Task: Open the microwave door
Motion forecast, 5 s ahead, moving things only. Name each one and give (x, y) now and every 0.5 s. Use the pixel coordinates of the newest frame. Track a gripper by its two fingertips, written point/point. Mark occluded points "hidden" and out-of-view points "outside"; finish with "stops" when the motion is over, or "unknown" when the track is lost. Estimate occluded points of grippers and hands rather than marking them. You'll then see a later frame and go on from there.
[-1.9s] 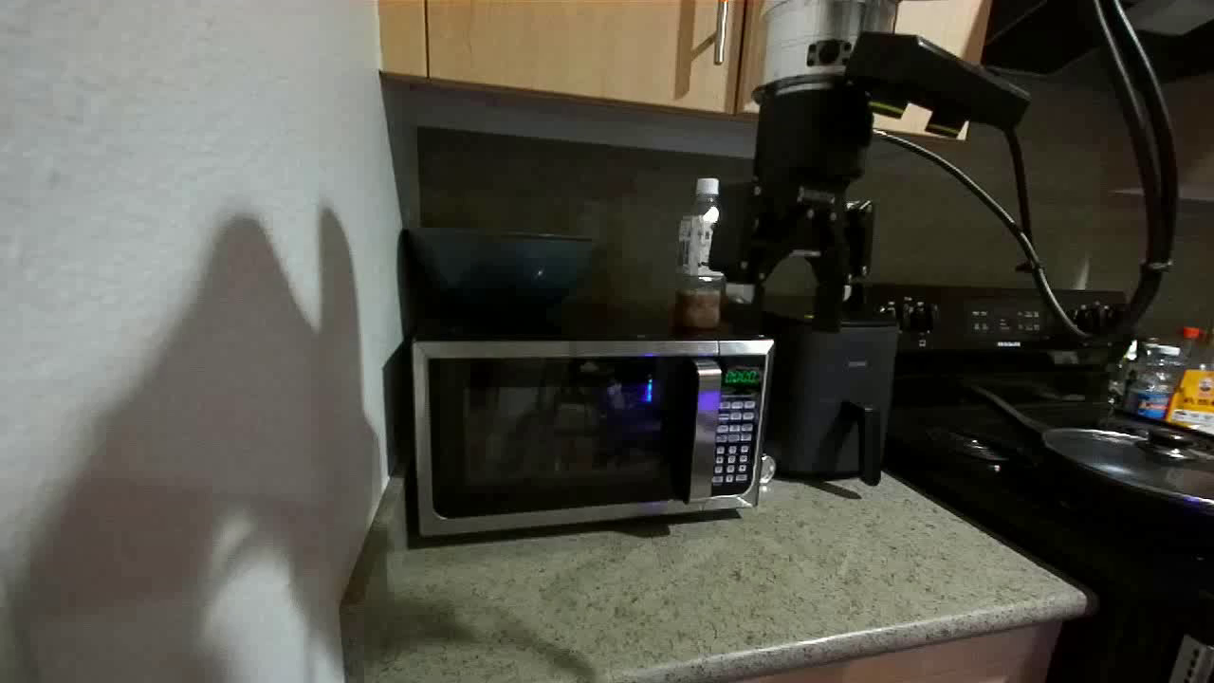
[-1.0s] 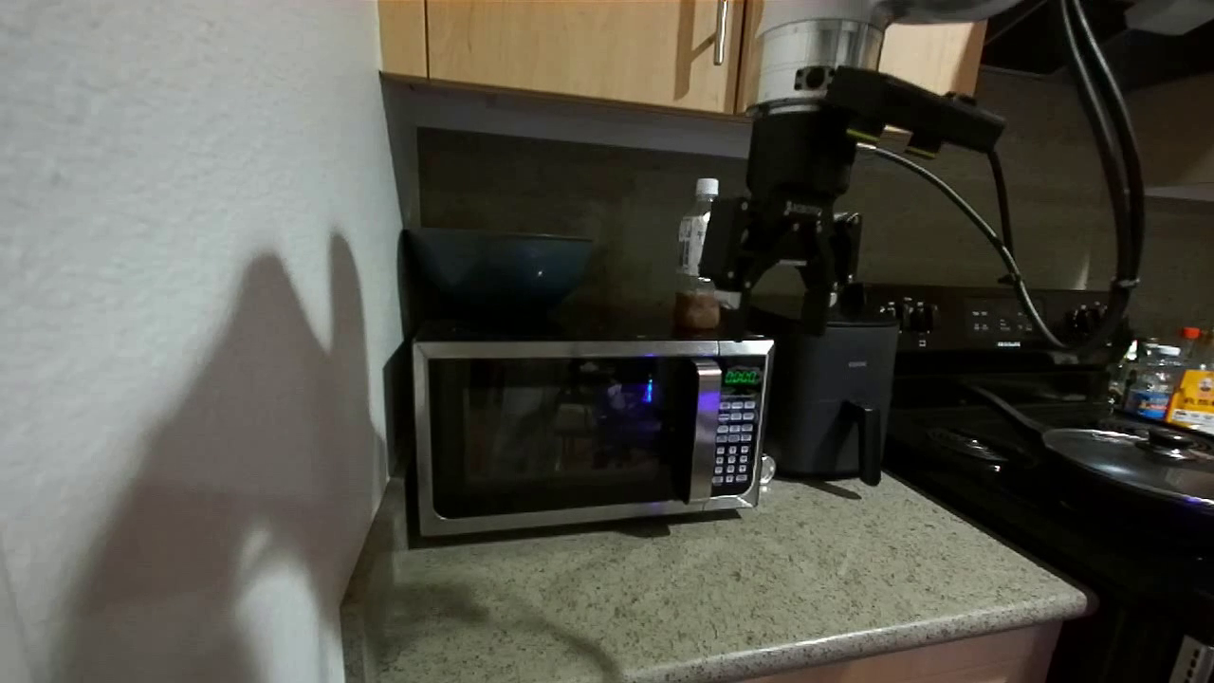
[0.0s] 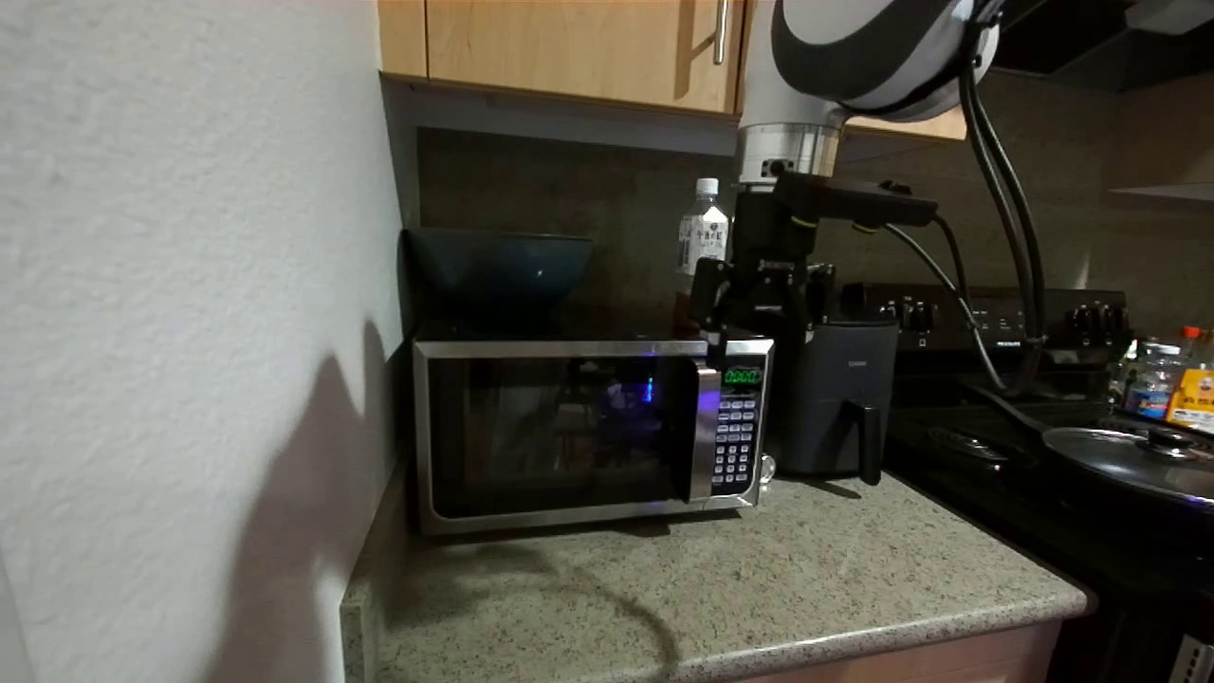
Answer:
microwave door with silver handle: (567, 433) (567, 433) (567, 433) (567, 433) (567, 433) (567, 433) (567, 433) (567, 434) (569, 452) (571, 463) (571, 463)
gripper: (788, 366)/(716, 369) (779, 406)/(711, 405) (769, 407)/(703, 405) (758, 424)/(694, 424) (742, 412)/(680, 411) (726, 387)/(668, 383) (716, 388)/(686, 385) (713, 389)/(691, 388) (730, 419)/(702, 418) (778, 416)/(709, 425) (813, 372)/(723, 383)

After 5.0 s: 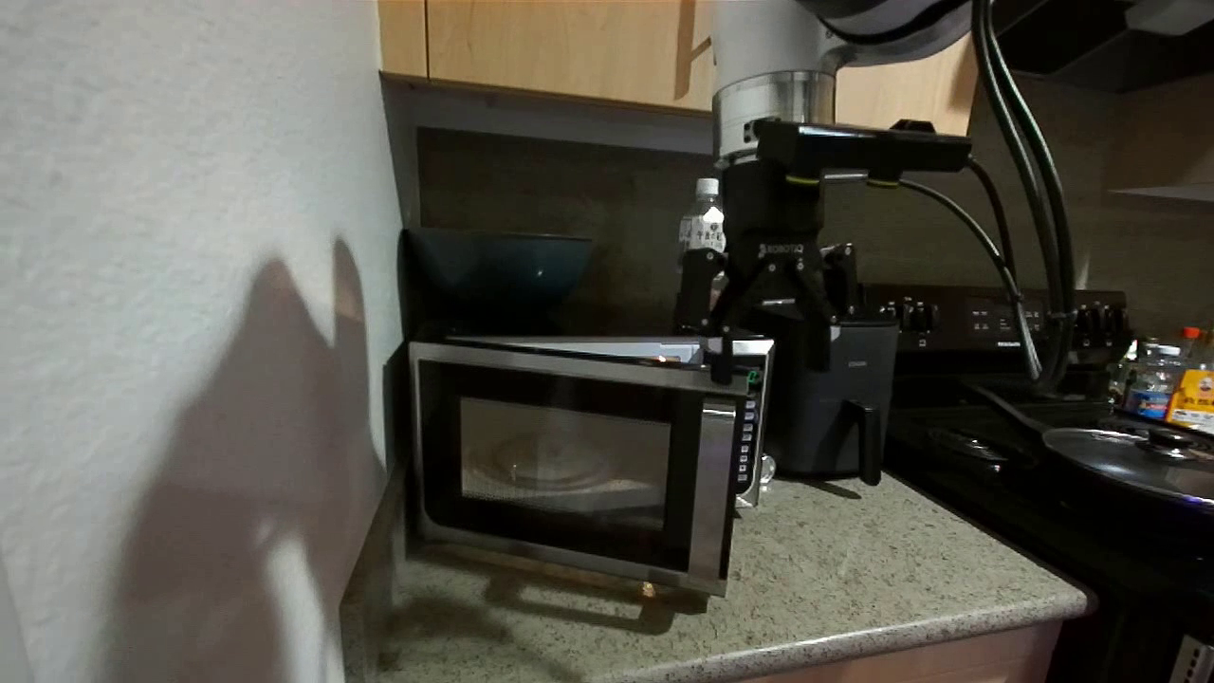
microwave door with silver handle: (571, 463) (571, 463) (571, 463) (571, 463) (571, 464) (570, 468) (562, 483) (552, 500) (542, 515) (525, 529) (510, 539)
gripper: (813, 372)/(723, 383) (810, 361)/(720, 367) (802, 343)/(718, 339) (783, 357)/(704, 354) (767, 360)/(693, 356) (767, 380)/(690, 382) (759, 389)/(679, 398) (748, 396)/(667, 420) (741, 396)/(661, 426) (727, 410)/(653, 449) (709, 418)/(646, 461)

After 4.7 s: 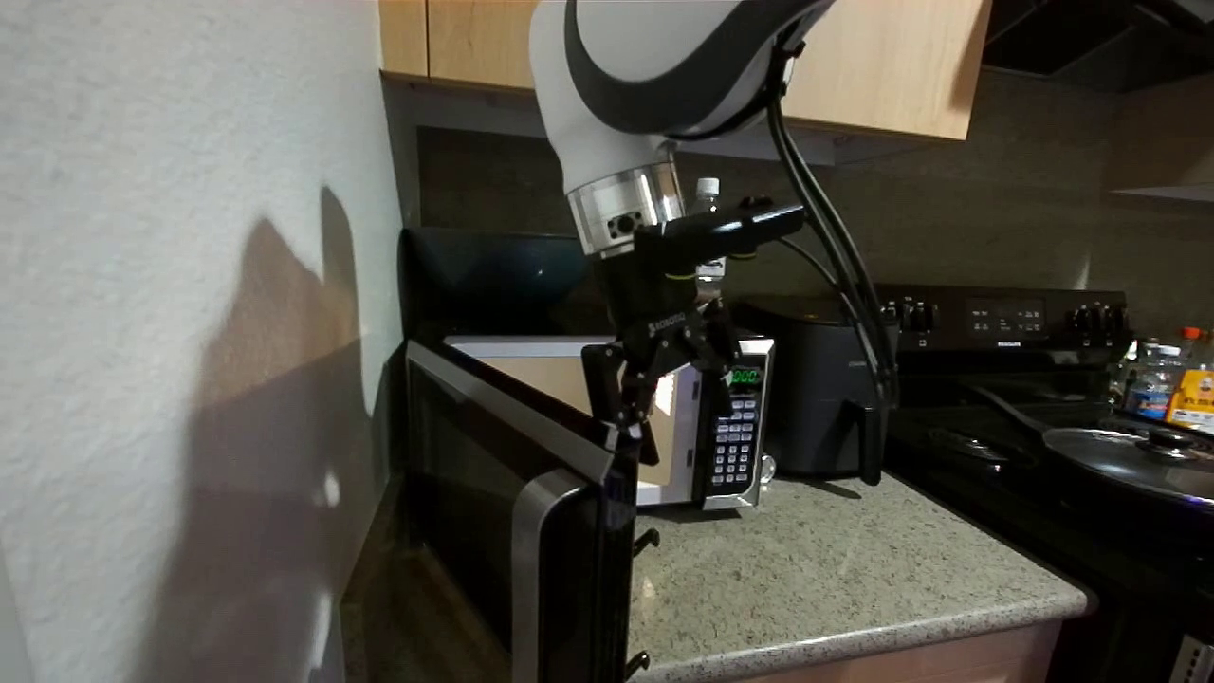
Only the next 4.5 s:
microwave door with silver handle: (514, 537) (507, 540) (500, 544) (491, 548) (469, 556) (451, 558) (463, 556) stops
gripper: (719, 415)/(649, 457) (695, 422)/(641, 467) (676, 438)/(636, 480) (676, 444)/(639, 486) (637, 476)/(599, 530) (622, 489)/(583, 546) (711, 464)/(660, 509) (799, 461)/(741, 498) (802, 455)/(742, 486) (800, 454)/(739, 484)

